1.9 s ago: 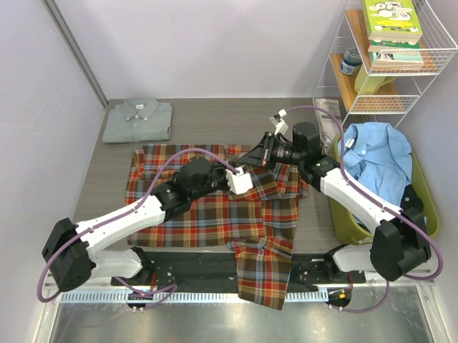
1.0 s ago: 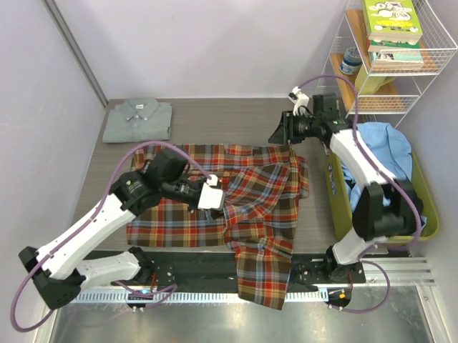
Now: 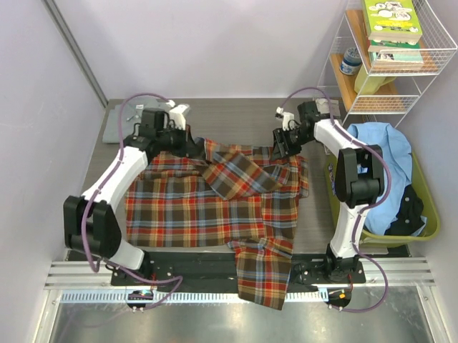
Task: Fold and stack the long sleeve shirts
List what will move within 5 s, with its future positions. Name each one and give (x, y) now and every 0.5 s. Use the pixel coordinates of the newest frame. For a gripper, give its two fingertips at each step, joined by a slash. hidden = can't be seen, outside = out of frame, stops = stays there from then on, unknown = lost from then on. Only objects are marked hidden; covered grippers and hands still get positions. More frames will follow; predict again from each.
red and brown plaid shirt: (222, 208) (222, 208) (222, 208) (222, 208) (222, 208) (222, 208) (222, 208) (222, 208) (222, 208) (224, 204) (230, 196)
robot's left gripper: (199, 151)/(200, 151) (165, 163)/(165, 163) (168, 169)/(168, 168) (203, 160)/(203, 160) (238, 222)/(238, 222) (218, 173)/(218, 173) (187, 168)/(187, 168) (172, 169)/(172, 169) (157, 157)/(170, 158) (162, 182)/(172, 186) (168, 170)/(178, 175)
robot's right gripper: (271, 161)/(278, 159) (271, 171)/(278, 169) (269, 165)/(277, 163) (269, 141)/(279, 138) (275, 142)/(285, 139) (274, 158)/(283, 155) (268, 174)/(276, 172) (268, 171)/(276, 168) (271, 163)/(279, 159) (270, 181)/(277, 179) (274, 159)/(282, 156)

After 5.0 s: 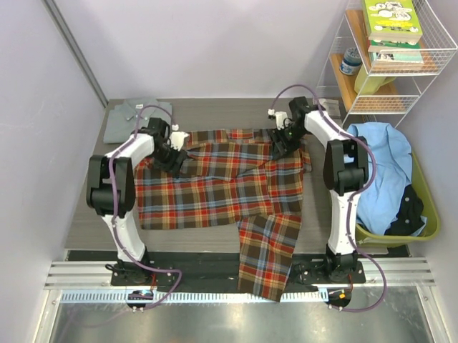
red and brown plaid shirt: (230, 196) (230, 196) (230, 196) (230, 196) (230, 196) (230, 195) (230, 195) (230, 195) (230, 194) (230, 183) (230, 177)
robot's left gripper: (168, 172)/(179, 177) (163, 215)/(169, 228) (156, 220)/(163, 234) (147, 222)/(151, 235) (145, 229)/(146, 239) (143, 228)/(143, 228) (146, 225)/(146, 232) (147, 228)/(147, 228) (141, 224)/(141, 224) (142, 194)/(142, 195) (144, 172)/(144, 172)
robot's right gripper: (274, 160)/(283, 156) (287, 232)/(289, 218) (293, 246)/(291, 233) (291, 236)/(291, 236) (290, 235)/(290, 235) (289, 224)/(289, 224) (290, 224)/(290, 224) (290, 224)/(290, 224) (291, 218)/(291, 218) (288, 178)/(288, 178) (283, 155)/(283, 155)

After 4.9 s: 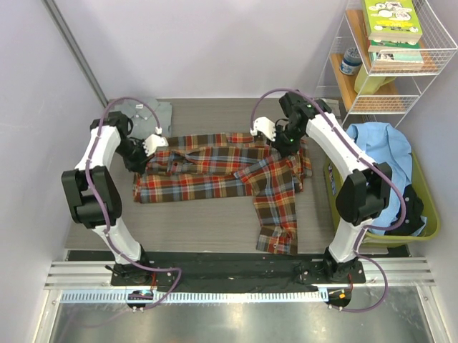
robot's left gripper: (144, 173)/(144, 173) (145, 171)/(145, 171) (145, 168)/(145, 168) (146, 168)/(146, 168) (146, 167)/(146, 168) (135, 155)/(146, 163) (152, 178)/(160, 183) (147, 192)/(156, 200) (171, 168)/(181, 183) (170, 173)/(182, 188) (187, 179)/(194, 200)
robot's right gripper: (283, 155)/(283, 155) (284, 157)/(284, 156) (284, 154)/(284, 154) (282, 152)/(282, 152) (279, 154)/(279, 154) (280, 153)/(286, 146) (285, 173)/(288, 171) (286, 189)/(293, 186) (288, 224)/(290, 211) (292, 234)/(292, 231) (256, 202)/(256, 202)

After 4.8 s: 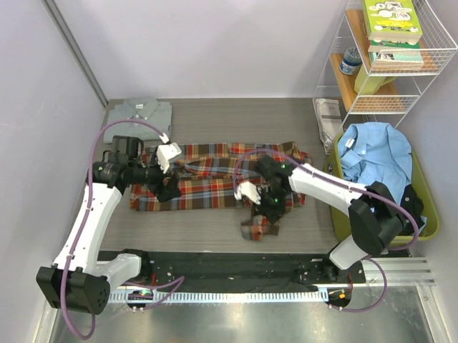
red and brown plaid shirt: (225, 180) (224, 178) (223, 176) (223, 176) (225, 171) (226, 170) (223, 174) (223, 176) (223, 177) (223, 177) (216, 169)
robot's left gripper: (173, 177)/(183, 194) (214, 180)/(217, 208) (238, 187)/(239, 207) (244, 185)/(244, 185) (238, 104)/(238, 104) (233, 98)/(234, 99) (216, 144)/(216, 144) (190, 172)/(190, 173) (174, 186)/(172, 190) (168, 163)/(166, 172) (167, 145)/(173, 154)
robot's right gripper: (272, 221)/(272, 221) (250, 188)/(250, 188) (249, 188)/(249, 188) (249, 188)/(251, 186) (290, 123)/(300, 120) (285, 160)/(288, 160) (278, 166)/(281, 165) (281, 170)/(284, 169) (280, 172)/(282, 171) (270, 179)/(272, 178) (270, 178)/(272, 177)

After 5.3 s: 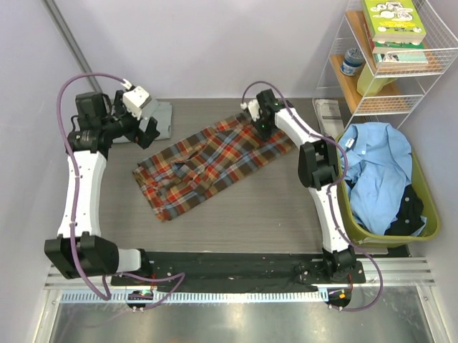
red and brown plaid shirt: (211, 164) (214, 158) (217, 163) (237, 175) (234, 169) (232, 162) (234, 164) stops
robot's left gripper: (141, 115)/(161, 133) (162, 166)/(172, 184) (179, 186)/(181, 205) (226, 196)/(232, 218) (186, 181)/(201, 191) (183, 176)/(197, 190) (202, 193)/(208, 205) (209, 207)/(213, 222) (206, 196)/(211, 222) (199, 217)/(193, 242) (207, 209)/(201, 232)
robot's right gripper: (266, 140)/(267, 139) (265, 115)/(268, 113) (277, 136)/(280, 135) (269, 151)/(272, 150) (250, 152)/(252, 151) (252, 140)/(259, 133) (263, 132)/(276, 124) (275, 132)/(292, 118) (275, 224)/(276, 199) (271, 236)/(264, 214) (267, 226)/(259, 207)

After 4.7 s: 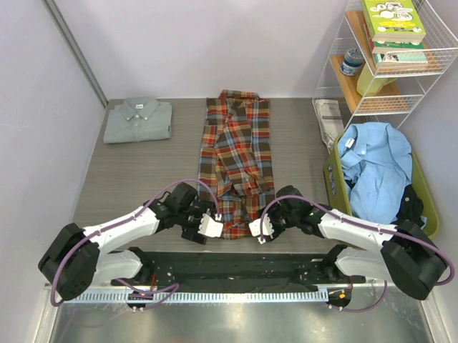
red and brown plaid shirt: (237, 166) (237, 166) (237, 166) (237, 173) (236, 179) (237, 172) (237, 160) (237, 153) (237, 149) stops
robot's left gripper: (208, 211)/(202, 234) (201, 210)/(196, 235) (202, 207)/(198, 233) (211, 216)/(209, 225) (205, 244)/(205, 244) (206, 222)/(206, 222) (208, 175)/(208, 175) (208, 161)/(208, 161) (206, 147)/(208, 152) (184, 145)/(193, 148) (214, 162)/(223, 165)
robot's right gripper: (265, 226)/(260, 213) (278, 232)/(269, 211) (271, 224)/(263, 209) (265, 217)/(264, 213) (272, 235)/(272, 235) (275, 218)/(275, 218) (271, 169)/(271, 169) (265, 156)/(265, 156) (263, 152)/(268, 141) (275, 137)/(284, 133) (260, 165)/(264, 162)

